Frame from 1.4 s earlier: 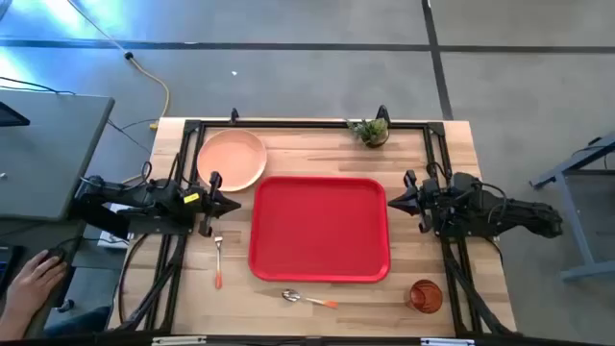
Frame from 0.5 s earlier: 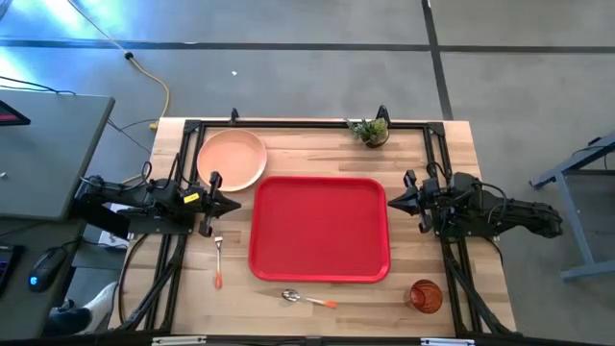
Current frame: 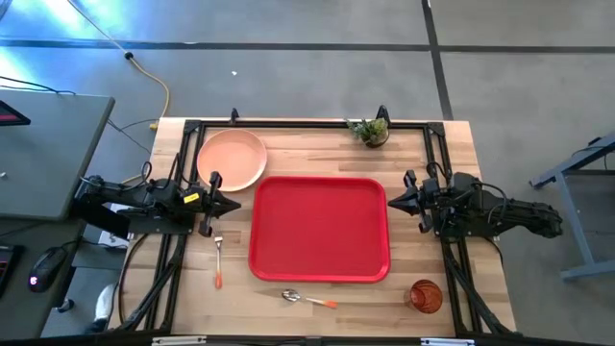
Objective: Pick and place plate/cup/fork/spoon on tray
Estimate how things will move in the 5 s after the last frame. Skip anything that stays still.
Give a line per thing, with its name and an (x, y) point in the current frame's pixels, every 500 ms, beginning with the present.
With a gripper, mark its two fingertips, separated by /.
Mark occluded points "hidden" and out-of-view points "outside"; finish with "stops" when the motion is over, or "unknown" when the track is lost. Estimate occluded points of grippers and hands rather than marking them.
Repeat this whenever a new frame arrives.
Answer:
robot's left gripper: (241, 206)/(241, 206) (241, 206)/(241, 206) (241, 206)/(241, 206) (241, 199)/(241, 199) (238, 193)/(238, 194) (234, 181)/(234, 181) (237, 177)/(237, 177) (238, 179)/(238, 179) (229, 161)/(230, 163) (208, 139)/(214, 144) (203, 137)/(207, 143)
robot's right gripper: (388, 204)/(388, 204) (388, 204)/(388, 204) (388, 204)/(388, 204) (388, 204)/(388, 204) (388, 204)/(388, 204) (388, 182)/(388, 182) (389, 170)/(389, 169) (379, 179)/(381, 177) (380, 170)/(385, 168) (391, 193)/(398, 190) (389, 219)/(395, 214)

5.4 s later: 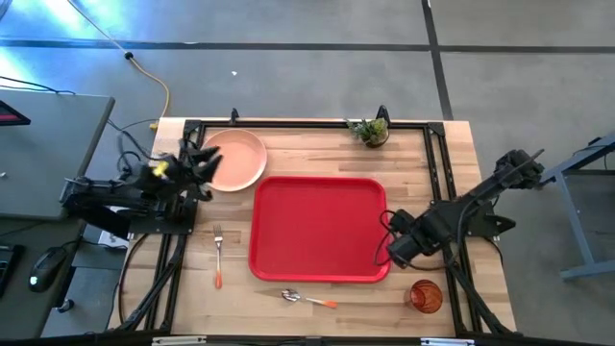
red translucent cup: (424, 296) (424, 296) (424, 296) (418, 289) (409, 276) (401, 264) (381, 219) (366, 192) (367, 198) stops
robot's left gripper: (221, 148)/(224, 155) (240, 163)/(242, 171) (239, 170)/(240, 178) (238, 170)/(239, 177) (236, 167)/(236, 175) (236, 168)/(236, 176) (239, 176)/(238, 183) (241, 173)/(241, 181) (244, 175)/(244, 181) (242, 171)/(243, 177) (241, 171)/(244, 176)
robot's right gripper: (409, 245)/(414, 240) (434, 263)/(439, 257) (427, 283)/(438, 273) (433, 295)/(443, 285) (426, 287)/(427, 286) (421, 258)/(421, 258) (373, 192)/(373, 192) (372, 185)/(372, 185) (374, 195)/(374, 195) (371, 190)/(374, 184) (368, 159)/(374, 153)

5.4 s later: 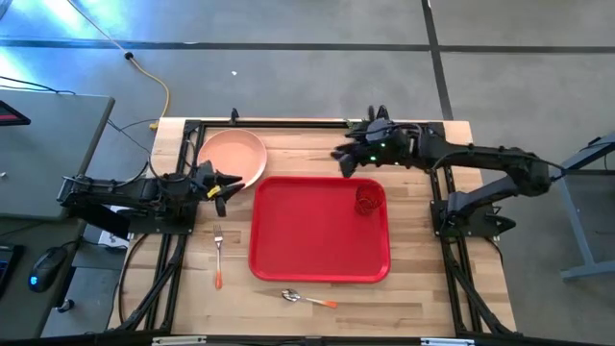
pink plate: (232, 160) (232, 160) (232, 160) (232, 160) (232, 160) (232, 156) (245, 145) (258, 141) (264, 146) (265, 153) (286, 170)
robot's left gripper: (243, 179)/(245, 184) (236, 168)/(240, 172) (231, 166)/(235, 170) (233, 161)/(237, 166) (233, 162)/(237, 167) (231, 161)/(235, 166) (231, 161)/(235, 165) (230, 157)/(234, 161) (228, 154)/(233, 158) (229, 155)/(234, 159) (232, 158)/(236, 163)
robot's right gripper: (330, 154)/(335, 149) (288, 131)/(295, 127) (255, 158)/(262, 154) (246, 182)/(248, 174) (243, 196)/(243, 186) (249, 183)/(252, 170) (253, 178)/(254, 172) (253, 173)/(253, 172) (251, 177)/(251, 177) (251, 181)/(251, 181) (281, 202)/(281, 202)

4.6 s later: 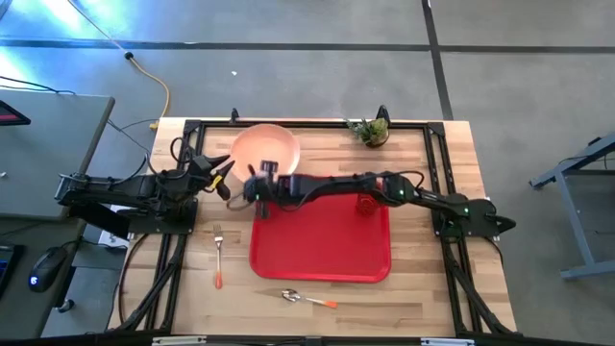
pink plate: (265, 155) (291, 174) (303, 190) (301, 207) (301, 220) (306, 221) (314, 222) (320, 222) stops
robot's left gripper: (230, 156)/(234, 161) (232, 158)/(236, 163) (232, 158)/(236, 162) (233, 158)/(236, 163) (233, 158)/(236, 163) (233, 158)/(236, 163) (233, 158)/(237, 163) (234, 160)/(237, 164) (234, 160)/(237, 164) (239, 167)/(241, 172) (238, 166)/(241, 171)
robot's right gripper: (254, 186)/(254, 186) (284, 210)/(284, 210) (286, 229)/(286, 229) (284, 243)/(284, 243) (282, 251)/(282, 251) (284, 255)/(284, 255) (288, 256)/(288, 256) (300, 251)/(300, 250) (279, 254)/(284, 243) (263, 223)/(264, 212) (316, 236)/(316, 229)

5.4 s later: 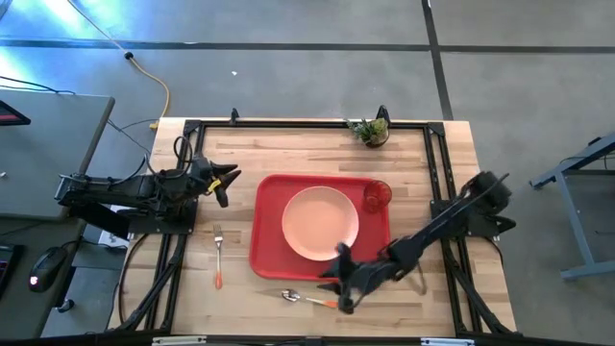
spoon with orange handle: (308, 299) (308, 299) (308, 299) (308, 299) (308, 299) (308, 299) (308, 300) (302, 296) (307, 256) (307, 219) (307, 217)
robot's left gripper: (238, 166)/(241, 171) (238, 168)/(241, 173) (239, 168)/(241, 172) (240, 168)/(242, 173) (242, 174)/(244, 179) (245, 178)/(247, 183) (248, 184)/(249, 189) (247, 188)/(249, 193) (255, 194)/(256, 199) (278, 199)/(279, 212) (285, 192)/(288, 204)
robot's right gripper: (317, 285)/(317, 277) (303, 307)/(302, 299) (302, 299)/(302, 291) (289, 297)/(285, 290) (297, 300)/(294, 292) (306, 307)/(305, 298) (311, 301)/(311, 299) (303, 300)/(303, 300) (308, 250)/(308, 250) (307, 216)/(307, 216) (307, 214)/(307, 214)

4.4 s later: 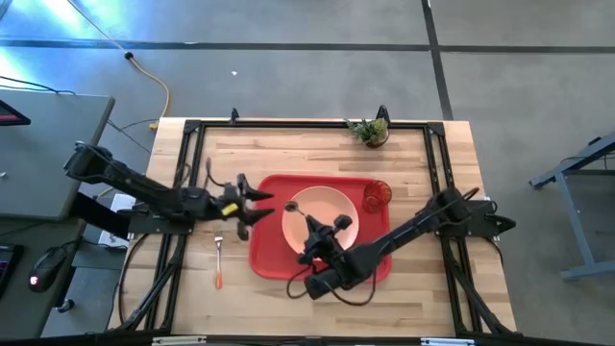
spoon with orange handle: (307, 219) (307, 217) (307, 215) (293, 215) (279, 214) (270, 216) stops
robot's left gripper: (274, 197)/(275, 209) (284, 194)/(287, 206) (293, 193)/(295, 201) (289, 192)/(290, 193) (279, 184)/(279, 184) (277, 195)/(277, 195) (277, 196)/(277, 198) (272, 189)/(273, 195) (239, 195)/(241, 201) (224, 211)/(226, 217) (215, 216)/(217, 223)
robot's right gripper: (307, 218)/(307, 218) (307, 214)/(307, 214) (307, 214)/(307, 214) (305, 218)/(308, 214) (301, 227)/(305, 222) (300, 236)/(304, 230) (300, 237)/(304, 231) (300, 240)/(303, 233) (302, 250)/(305, 243) (302, 253)/(305, 246) (295, 259)/(298, 252)

